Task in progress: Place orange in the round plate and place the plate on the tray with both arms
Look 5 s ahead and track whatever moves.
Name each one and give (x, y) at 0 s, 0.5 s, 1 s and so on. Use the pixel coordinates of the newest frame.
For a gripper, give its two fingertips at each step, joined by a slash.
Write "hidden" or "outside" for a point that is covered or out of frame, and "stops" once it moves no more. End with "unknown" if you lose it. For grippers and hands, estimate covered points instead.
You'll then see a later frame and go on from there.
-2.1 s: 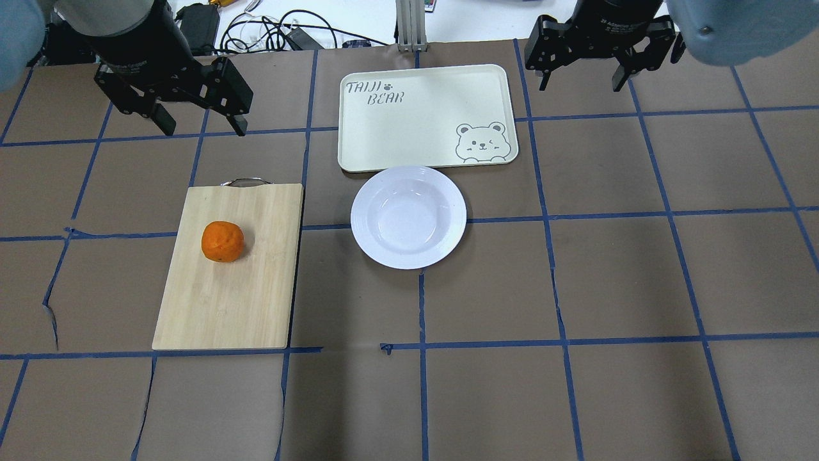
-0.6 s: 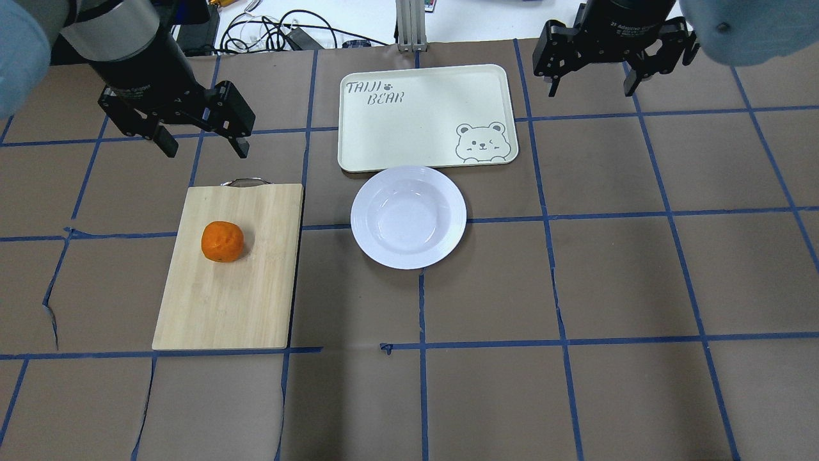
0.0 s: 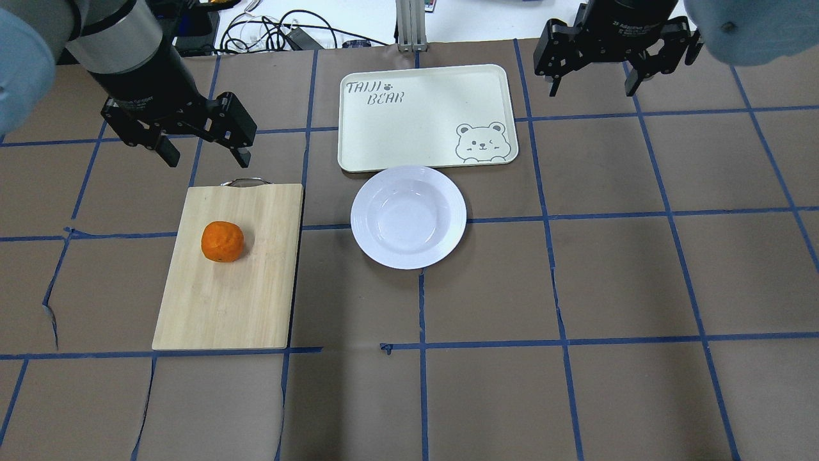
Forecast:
orange: (223, 241) (223, 241) (223, 241) (223, 241) (223, 241) (222, 242) (217, 237) (244, 199) (324, 170) (391, 187) (407, 210)
robot's left gripper: (178, 162)/(244, 162) (170, 166)/(235, 165) (140, 183)/(200, 180) (132, 224)/(184, 218) (168, 243)/(213, 235) (191, 242)/(233, 231) (203, 241)/(234, 232) (210, 192)/(243, 181) (306, 166)/(337, 150) (385, 193)/(415, 176) (391, 203)/(424, 184)
robot's right gripper: (554, 91)/(624, 91) (557, 86)/(628, 85) (561, 82)/(633, 73) (547, 89)/(617, 83) (564, 87)/(632, 85) (569, 85)/(637, 84) (567, 86)/(634, 87) stops

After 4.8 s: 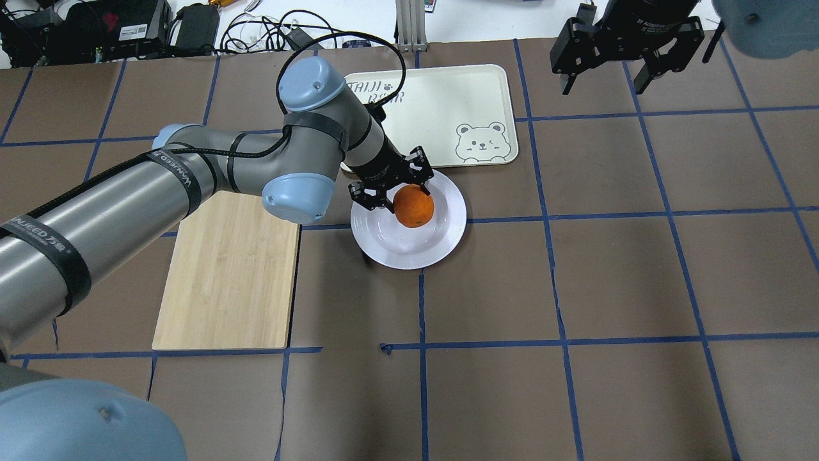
orange: (413, 206) (397, 215) stops
robot's left gripper: (394, 207)/(424, 190) (371, 180)/(411, 156) (303, 150)/(348, 132) (219, 145)/(269, 128) (138, 158)/(201, 146) (138, 157)/(202, 145) (154, 166)/(217, 159) (160, 171)/(222, 165) (164, 181)/(225, 175) stops
robot's right gripper: (566, 89)/(633, 89) (563, 92)/(629, 93) (557, 106)/(619, 106) (535, 146)/(590, 148) (483, 176)/(527, 183) (454, 191)/(494, 202) (437, 204)/(476, 219) (427, 211)/(463, 227) stops

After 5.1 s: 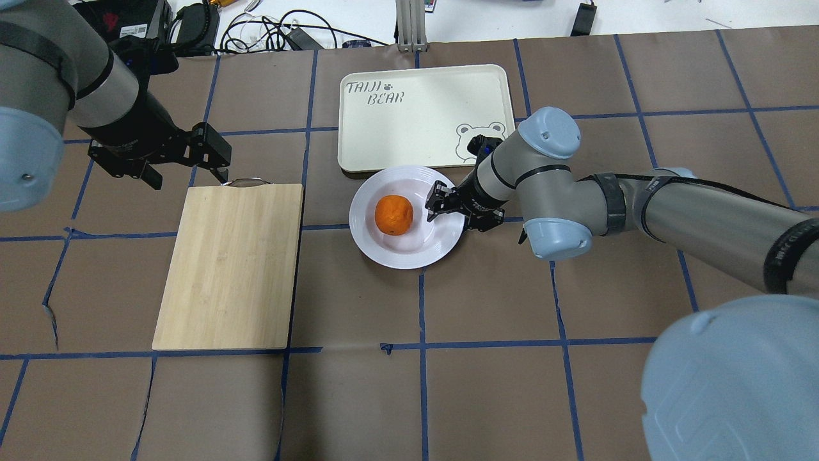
orange: (394, 215) (388, 213) (386, 209) (385, 200) (395, 185) (402, 176) (408, 168) (401, 151) (398, 114) (400, 99) (403, 95)
white round plate: (407, 216) (401, 215) (403, 212) (408, 203) (417, 186) (425, 176) (430, 166) (423, 149) (421, 111) (422, 96) (420, 93)
robot's right gripper: (432, 217)/(458, 228) (438, 220)/(449, 225) (441, 217)/(444, 218) (443, 202)/(445, 204) (447, 187)/(449, 188) (453, 172)/(454, 173) (457, 160)/(458, 162) (451, 146)/(452, 148) (448, 95)/(450, 97) (447, 79)/(448, 81) (447, 103)/(449, 105)

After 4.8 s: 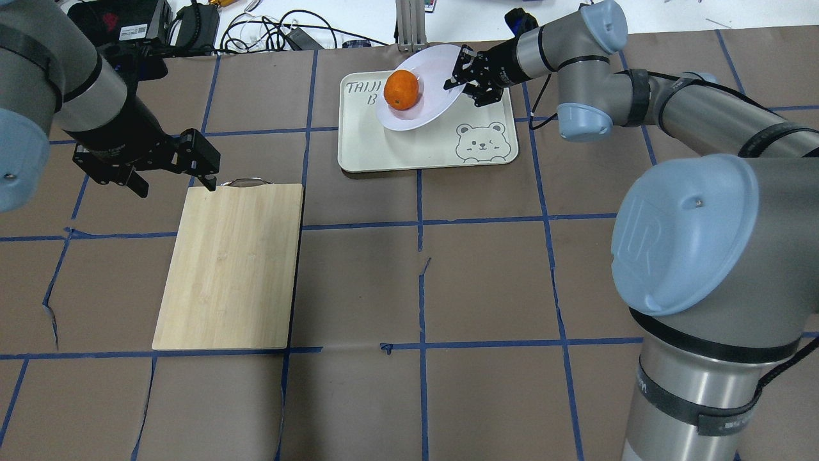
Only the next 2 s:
orange: (402, 90) (405, 103) (409, 109) (414, 110) (417, 111)
white round plate: (422, 87) (416, 104) (413, 110) stops
robot's right gripper: (447, 95)/(448, 97) (449, 104)/(462, 116) (479, 74)/(516, 93) (518, 83)/(574, 82) (537, 101)/(602, 97)

